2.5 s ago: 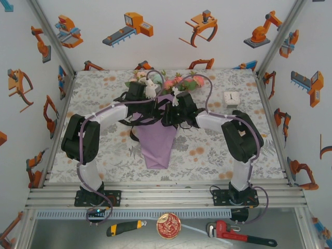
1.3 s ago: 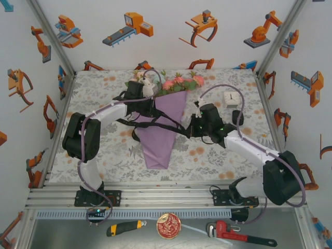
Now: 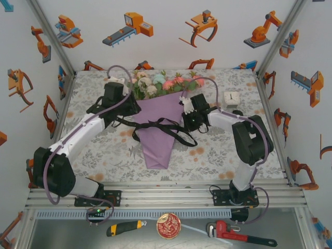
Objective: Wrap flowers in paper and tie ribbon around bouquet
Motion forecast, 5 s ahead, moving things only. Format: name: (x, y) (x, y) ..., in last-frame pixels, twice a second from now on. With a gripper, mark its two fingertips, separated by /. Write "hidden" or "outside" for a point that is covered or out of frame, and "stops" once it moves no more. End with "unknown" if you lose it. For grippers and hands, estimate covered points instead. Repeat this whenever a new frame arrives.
black ribbon: (160, 127) (161, 127) (162, 126) (164, 126) (172, 129) (174, 129) (174, 129) (173, 130) (174, 129) (174, 129) (170, 130)
robot's left gripper: (132, 102)/(138, 101) (117, 124)/(122, 116) (123, 125)/(127, 117) (127, 121)/(127, 121) (118, 119)/(118, 119) (119, 120)/(119, 120) (119, 121)/(119, 121) (119, 121)/(119, 121) (112, 118)/(112, 118) (93, 128)/(93, 128) (75, 133)/(75, 133)
robot's right gripper: (182, 124)/(183, 123) (191, 115)/(191, 115) (192, 113)/(192, 113) (199, 109)/(199, 109) (228, 108)/(239, 115) (178, 124)/(185, 117) (171, 131)/(177, 123) (175, 130)/(178, 126) (181, 124)/(181, 124) (208, 122)/(208, 122) (231, 123)/(231, 123)

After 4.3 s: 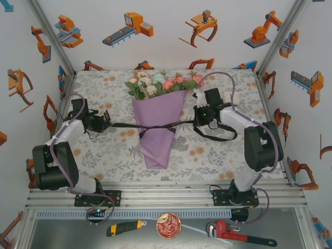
black ribbon: (175, 128) (172, 130) (170, 130) (175, 132) (173, 132) (170, 132) (168, 132) (167, 133) stops
robot's left gripper: (102, 123)/(102, 123) (80, 132)/(80, 132) (74, 136)/(74, 136) (97, 115)/(97, 115) (104, 112)/(104, 112) (100, 104)/(100, 104) (99, 101)/(99, 101) (91, 108)/(91, 108) (95, 115)/(103, 110) (120, 118)/(130, 122) (133, 116)/(133, 116)
robot's right gripper: (193, 118)/(193, 118) (222, 122)/(222, 122) (232, 126)/(232, 126) (220, 112)/(220, 112) (203, 111)/(212, 111) (142, 123)/(147, 113) (129, 130)/(131, 125) (129, 123)/(129, 123) (135, 117)/(135, 117) stops

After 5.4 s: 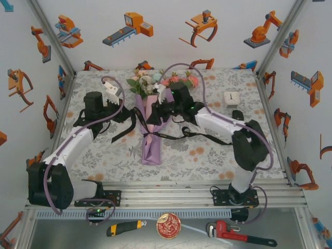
black ribbon: (167, 133) (167, 133) (166, 133) (159, 130) (156, 128) stops
robot's left gripper: (131, 106)/(131, 106) (131, 110)/(131, 110) (131, 110)/(131, 110) (130, 110)/(130, 110) (129, 109)/(129, 109) (130, 110)/(130, 110) (132, 112)/(132, 112) (127, 104)/(132, 105) (132, 100)/(138, 97) (139, 101)/(141, 100) (137, 101)/(138, 101)
robot's right gripper: (145, 114)/(149, 110) (182, 123)/(189, 120) (182, 121)/(182, 121) (153, 111)/(153, 111) (134, 97)/(137, 96) (147, 96)/(152, 93) (135, 105)/(139, 102) (138, 104)/(138, 104) (144, 108)/(144, 108) (144, 108)/(144, 108) (145, 110)/(147, 108)

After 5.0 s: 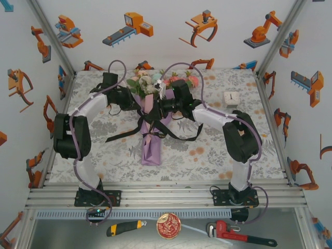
black ribbon: (154, 129) (154, 131) (154, 131) (154, 132) (154, 132) (154, 132) (154, 132) (154, 134) (155, 135) (157, 136) (159, 137)
robot's left gripper: (138, 101)/(138, 101) (123, 107)/(132, 103) (146, 118)/(156, 115) (150, 121)/(157, 119) (153, 123)/(153, 123) (141, 117)/(146, 116) (154, 122)/(162, 124) (156, 127)/(158, 128) (136, 115)/(136, 115) (103, 134)/(103, 134) (93, 135)/(93, 135)
robot's right gripper: (145, 110)/(147, 108) (160, 110)/(164, 108) (160, 132)/(162, 127) (155, 135)/(157, 130) (157, 133)/(157, 133) (157, 129)/(159, 126) (155, 129)/(158, 125) (156, 133)/(158, 130) (160, 133)/(160, 133) (168, 132)/(168, 132) (181, 129)/(181, 129)

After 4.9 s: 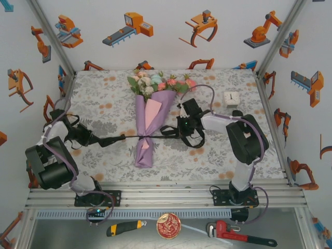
black ribbon: (158, 137) (160, 136) (159, 134) (155, 134) (154, 136) stops
robot's left gripper: (94, 136)/(94, 136) (105, 120)/(105, 120) (121, 110)/(121, 110) (130, 120)/(130, 120) stops
robot's right gripper: (177, 130)/(177, 130) (178, 127)/(178, 127) (163, 110)/(163, 110) (131, 103)/(135, 104) (144, 101)/(150, 101) (147, 126)/(153, 123) (148, 128)/(153, 122) (150, 129)/(151, 128) (152, 132)/(158, 126) (154, 133)/(158, 130) (148, 128)/(148, 128)

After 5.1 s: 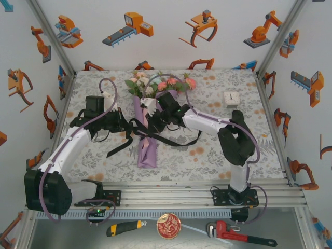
robot's left gripper: (130, 120)/(130, 120) (129, 119)/(129, 119) (131, 114)/(131, 114) (131, 111)/(131, 111) (131, 109)/(131, 109) (112, 106)/(121, 103) (118, 117)/(125, 114) (122, 119)/(128, 118) (125, 116)/(125, 116) (117, 115)/(121, 113) (126, 118)/(130, 117)
robot's right gripper: (144, 126)/(144, 126) (138, 125)/(140, 123) (136, 116)/(142, 109) (131, 115)/(136, 106) (126, 117)/(128, 112) (132, 119)/(132, 119) (136, 121)/(136, 121) (136, 121)/(136, 121) (136, 119)/(136, 119) (135, 112)/(135, 112) (135, 113)/(135, 113)

